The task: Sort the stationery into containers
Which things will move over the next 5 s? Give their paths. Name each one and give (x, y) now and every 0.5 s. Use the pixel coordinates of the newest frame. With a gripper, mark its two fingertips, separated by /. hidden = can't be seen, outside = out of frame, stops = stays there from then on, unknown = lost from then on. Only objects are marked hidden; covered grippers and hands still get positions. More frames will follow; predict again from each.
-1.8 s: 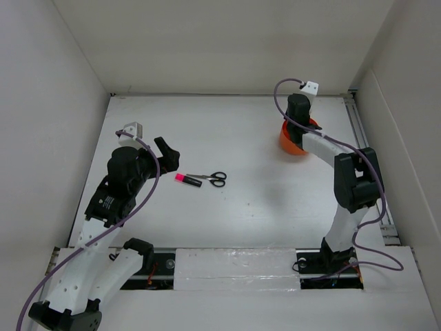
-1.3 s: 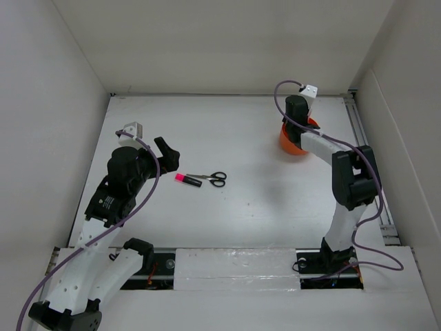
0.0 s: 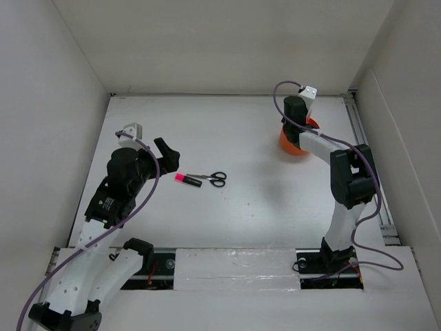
pink and black highlighter: (188, 180) (188, 180) (188, 180) (188, 180) (188, 180) (188, 180) (188, 182) (188, 176) (189, 160) (192, 159) (195, 163)
robot's left gripper: (153, 158)/(178, 153) (153, 158)/(178, 153) (141, 162)/(167, 152) (164, 176)/(184, 161) (176, 186)/(191, 168) (174, 187)/(184, 173) (174, 182)/(179, 175) (178, 176)/(180, 173) (180, 148)/(183, 146) (191, 139)/(195, 138) (192, 143)/(196, 143)
robot's right gripper: (291, 114)/(296, 116) (288, 113)/(295, 116) (254, 114)/(262, 112) (241, 141)/(254, 134) (248, 169)/(261, 160) (249, 177)/(261, 168) (251, 177)/(262, 168) (250, 179)/(261, 170) (232, 189)/(241, 178) (221, 175)/(229, 165) (202, 168)/(211, 162)

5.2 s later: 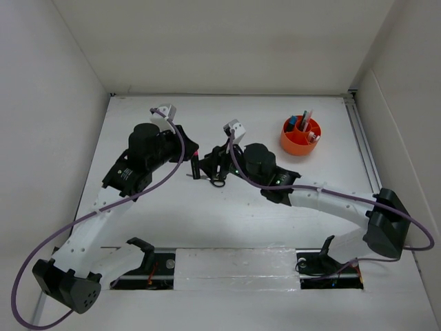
pink and black highlighter: (195, 164) (197, 164) (217, 143) (283, 112) (298, 106) hidden hidden hidden hidden hidden hidden
robot's left gripper: (192, 144)/(196, 145) (195, 145)/(199, 146) (176, 141)/(201, 141) (162, 148)/(188, 142) (166, 148)/(192, 144) stops
robot's right gripper: (195, 162)/(204, 157) (191, 158)/(195, 155) (202, 146)/(205, 144) (291, 100)/(295, 101) (294, 99)/(298, 99) (292, 105)/(296, 106) (291, 107)/(295, 107) (291, 109)/(295, 110) (291, 112)/(295, 113) (290, 114)/(297, 115) (278, 104)/(298, 107)

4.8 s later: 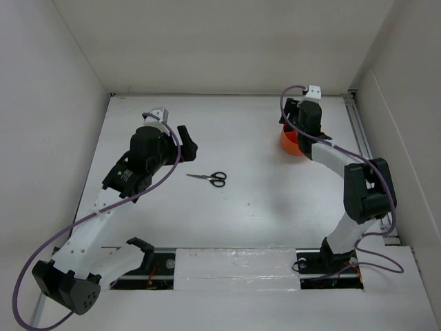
robot's left gripper: (170, 148)/(196, 145) (171, 153)/(196, 146) (192, 174)/(210, 156) (203, 184)/(217, 166) (206, 183)/(219, 167) (222, 158)/(233, 146) (221, 167)/(229, 158) (218, 170)/(225, 163) (217, 174)/(223, 168) (219, 175)/(222, 173) (221, 175)/(222, 175)
robot's right gripper: (283, 111)/(299, 113) (266, 109)/(291, 109) (275, 141)/(300, 136) (268, 156)/(291, 149) (269, 158)/(292, 150) (269, 158)/(292, 150) stops

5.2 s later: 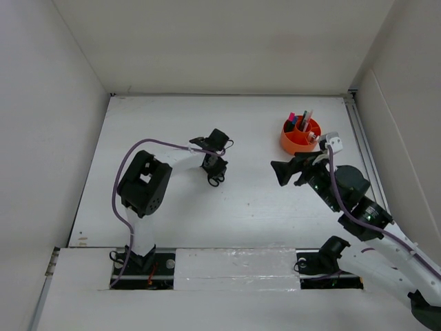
black-handled scissors: (212, 175) (217, 173) (219, 170) (221, 170) (223, 169) (224, 168) (225, 164) (260, 138) (282, 125) (295, 117) (297, 116)
robot's left gripper: (222, 175)/(222, 175) (228, 176)/(229, 176) (221, 177)/(221, 177) (227, 181)/(228, 181) (228, 181)/(229, 181) (229, 180)/(229, 181) (228, 181)/(230, 181) (203, 178)/(228, 179) (182, 178)/(207, 179) (191, 182)/(216, 187) (201, 186)/(224, 194)
robot's right gripper: (272, 160)/(294, 152) (276, 158)/(296, 154) (263, 156)/(280, 153) (240, 162)/(254, 159) (221, 161)/(233, 158) (217, 164)/(224, 163) (218, 161)/(218, 161) (254, 134)/(254, 134) (282, 118)/(283, 118) (291, 113)/(291, 113) (293, 111)/(293, 111)

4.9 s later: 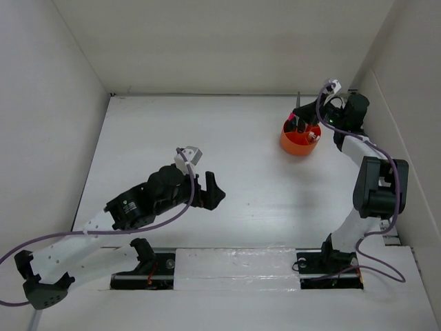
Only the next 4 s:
black-handled scissors: (297, 115) (296, 119) (296, 122) (297, 124) (297, 126) (294, 130) stops
robot's left gripper: (201, 186)/(224, 193) (201, 186)/(224, 195) (200, 186)/(221, 197) (201, 186)/(222, 198) (201, 186)/(221, 199) (200, 187)/(220, 199) (197, 184)/(218, 195) (150, 175)/(176, 167) (113, 183)/(130, 169)
robot's right gripper: (293, 110)/(293, 110) (292, 115)/(292, 115) (293, 116)/(293, 116) (294, 118)/(294, 118) (294, 123)/(295, 123) (290, 124)/(293, 122) (288, 111)/(301, 102) (318, 130)/(341, 132) (321, 168)/(344, 169)

